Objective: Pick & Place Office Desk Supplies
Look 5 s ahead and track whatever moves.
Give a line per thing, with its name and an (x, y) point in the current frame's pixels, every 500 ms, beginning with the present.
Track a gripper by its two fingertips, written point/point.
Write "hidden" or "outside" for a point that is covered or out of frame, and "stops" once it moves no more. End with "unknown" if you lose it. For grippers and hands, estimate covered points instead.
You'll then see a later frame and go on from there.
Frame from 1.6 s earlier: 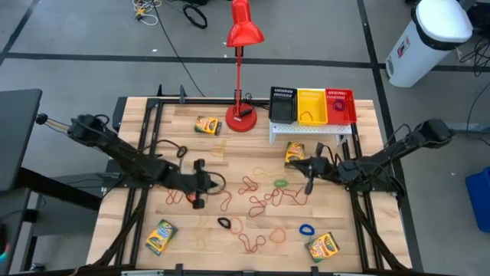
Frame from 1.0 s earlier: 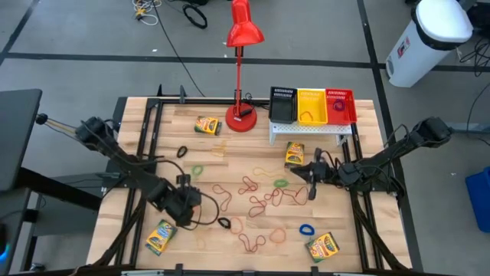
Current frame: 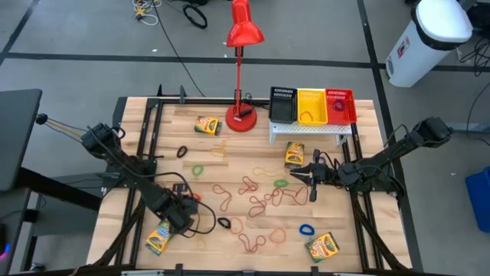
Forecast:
orange-red hair tie: (193, 197) hidden hidden hidden hidden (250, 186) (251, 187) (252, 188) (252, 186) (252, 184) (255, 179)
robot's left gripper: (187, 206)/(186, 214) (191, 195)/(190, 204) (195, 198)/(193, 204) (192, 201)/(192, 202) (228, 200)/(228, 200) (246, 187)/(245, 188) (249, 189)/(248, 190) (249, 190)/(249, 191) (252, 181)/(250, 186) (250, 178)/(247, 188) (242, 174)/(239, 186)
robot's right gripper: (290, 174)/(290, 171) (290, 174)/(290, 171) (290, 174)/(290, 171) (290, 176)/(290, 174) (292, 186)/(292, 184) (272, 196)/(271, 189) (257, 196)/(258, 185) (253, 191)/(253, 187) (254, 189)/(254, 188) (255, 187)/(255, 186) (256, 185)/(256, 184)

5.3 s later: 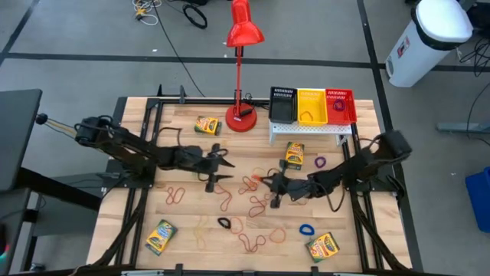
orange-red hair tie: (256, 176) (307, 126) (336, 107) hidden hidden hidden (335, 108) stops
robot's right gripper: (259, 178)/(259, 177) (306, 126)/(306, 126) (339, 104)/(340, 104) (337, 105)/(341, 104) (326, 103)/(332, 100) (293, 139)/(293, 139) (283, 164)/(283, 161) (273, 184)/(273, 173) (274, 200)/(271, 189) (272, 197)/(271, 196) (273, 179)/(273, 179)

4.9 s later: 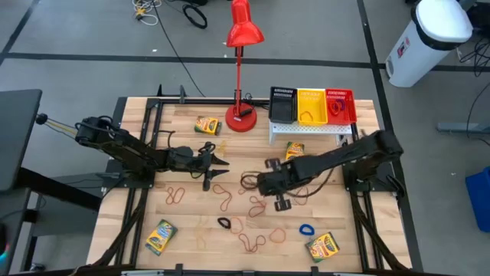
robot's right gripper: (269, 188)/(269, 187) (299, 123)/(299, 123) (319, 99)/(319, 99) (311, 101)/(316, 96) (302, 122)/(304, 120) (312, 99)/(312, 99) (313, 102)/(318, 100) (307, 105)/(320, 101) (308, 112)/(321, 105) (311, 109)/(313, 108) (306, 108)/(318, 98)

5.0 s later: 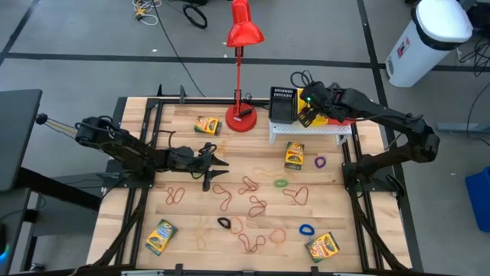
robot's right gripper: (306, 108)/(318, 98) (312, 98)/(324, 83) (306, 95)/(319, 79) (301, 112)/(304, 108) (292, 158)/(292, 158) (292, 173)/(293, 167) (291, 174)/(292, 168) (285, 177)/(286, 172) (292, 171)/(293, 170) (293, 170)/(294, 166) (293, 168)/(293, 164)

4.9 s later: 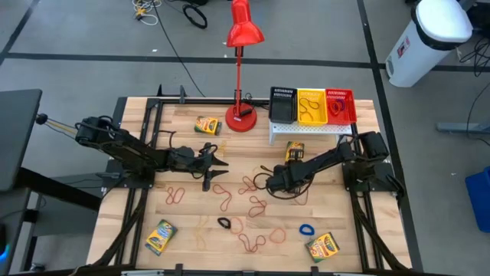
yellow and green crayon box: (294, 155) (290, 155) hidden (286, 163) (280, 163) (273, 173) (269, 186) stops
robot's right gripper: (293, 168)/(293, 164) (291, 165)/(291, 165) (285, 164)/(285, 164) (290, 160)/(290, 160) (283, 154)/(283, 154) (271, 179)/(271, 179) (269, 180)/(269, 180) (270, 182)/(270, 182) (270, 183)/(270, 183) (268, 182)/(268, 182) (268, 180)/(268, 180)

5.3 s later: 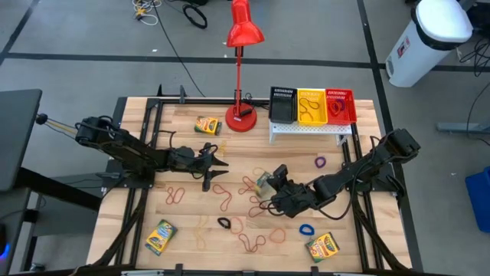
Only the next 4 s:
robot's right gripper: (267, 180)/(267, 180) (267, 178)/(267, 178) (267, 178)/(267, 178) (267, 180)/(267, 180) (266, 187)/(266, 187) (266, 191)/(266, 183) (266, 193)/(266, 181) (265, 195)/(266, 182) (262, 203)/(267, 196)

